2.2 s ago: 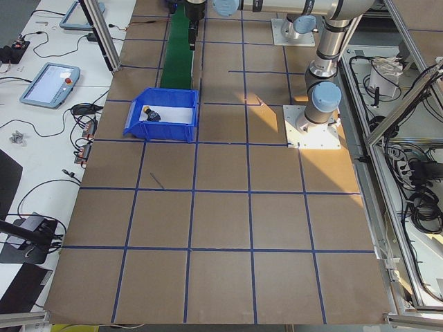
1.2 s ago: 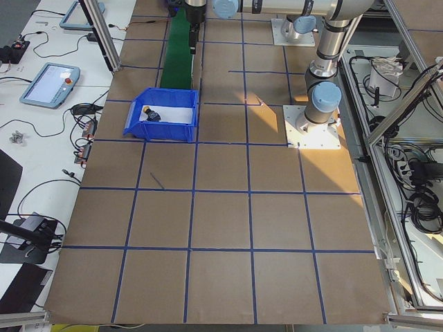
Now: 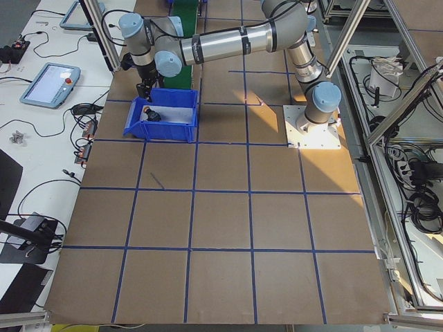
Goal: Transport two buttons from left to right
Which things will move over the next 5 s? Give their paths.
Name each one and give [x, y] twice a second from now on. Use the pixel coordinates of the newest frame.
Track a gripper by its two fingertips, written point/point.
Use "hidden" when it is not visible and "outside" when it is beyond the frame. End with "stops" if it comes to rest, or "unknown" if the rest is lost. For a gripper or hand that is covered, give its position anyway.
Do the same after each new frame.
yellow push button: [149, 111] [149, 111] [149, 111] [150, 107] [153, 92] [156, 77] [161, 68] [170, 65] [174, 64] stops
robot's left gripper: [151, 102]/[162, 89] [145, 116]/[156, 103] [144, 120]/[155, 108] [146, 120]/[152, 113] [146, 115]/[151, 110] [149, 90]/[152, 85] [160, 67]/[160, 61] [170, 67]/[170, 62] [176, 71]/[175, 66] [173, 71]/[173, 61] [161, 71]/[158, 57]

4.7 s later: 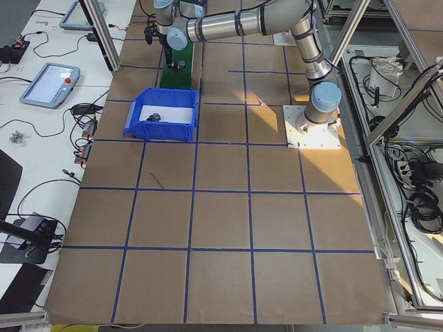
yellow push button: [177, 65] [177, 63] [178, 61] [178, 60] hidden hidden hidden [179, 53] hidden hidden hidden
red push button: [153, 118] [153, 118] [153, 118] [153, 118] [152, 116] [150, 113] [155, 98] [167, 69] [171, 67] [175, 68] [179, 70]
robot's left gripper: [170, 68]/[169, 57] [157, 78]/[154, 64] [156, 107]/[147, 94] [162, 123]/[153, 111] [158, 127]/[151, 116] [155, 121]/[151, 115] [156, 90]/[152, 84] [167, 67]/[166, 61] [173, 74]/[174, 69] [178, 73]/[179, 68] [178, 73]/[180, 67]

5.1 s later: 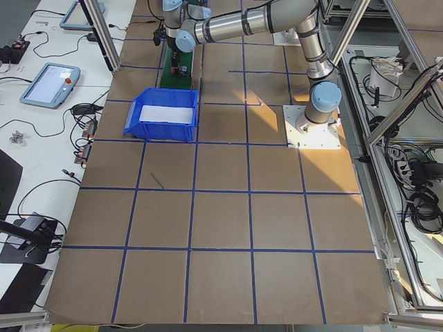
yellow push button: hidden hidden [180, 45] [180, 44] [180, 43] [180, 41] [180, 40] [181, 38] [181, 37] stops
red push button: [179, 70] [179, 68] [179, 66] [179, 65] [180, 64] [180, 62] [180, 61] [180, 59] [180, 57] stops
robot's left gripper: [177, 72]/[179, 65] [182, 59]/[183, 47] [202, 55]/[204, 42] [212, 56]/[214, 42] stops

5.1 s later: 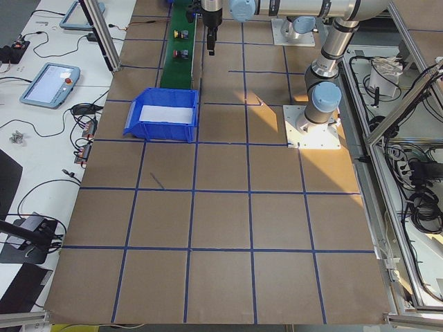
yellow push button: [181, 34] [181, 32] [181, 31] [181, 30] [182, 29] [182, 27] [182, 26] [182, 25] [182, 24] hidden hidden
red push button: [181, 54] [181, 52] [181, 51] [181, 49] [181, 47] [181, 46] [182, 45] [182, 43] [182, 42] stops
robot's right gripper: outside outside [181, 5]/outside [182, 12]/[183, 2] [181, 13]/[182, 3] [181, 19]/[182, 10] [182, 25]/[182, 16] [183, 27]/[183, 18] [184, 29]/[184, 20] [183, 25]/[183, 21] outside

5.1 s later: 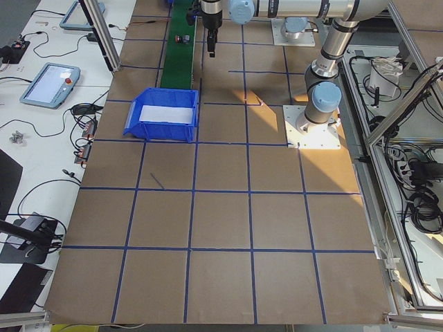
red push button: [182, 39] [182, 37] [183, 36] [183, 35] [183, 34] [183, 33] [183, 31] [183, 30] stops
robot's right gripper: outside outside outside outside outside outside outside outside [189, 3]/outside [190, 9]/[191, 0] [189, 12]/[190, 3]

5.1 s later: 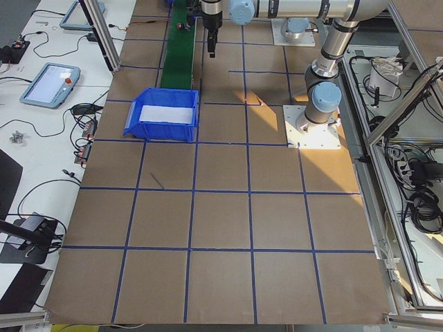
red push button: [184, 26] [184, 25] [184, 24] [185, 23] [184, 19] [182, 11] hidden hidden hidden hidden hidden
robot's right gripper: [189, 12]/[190, 3] [186, 15]/[187, 5] [184, 24]/[184, 14] [186, 26]/[187, 16] [189, 27]/[189, 19] [188, 24]/[188, 20] outside outside outside outside outside

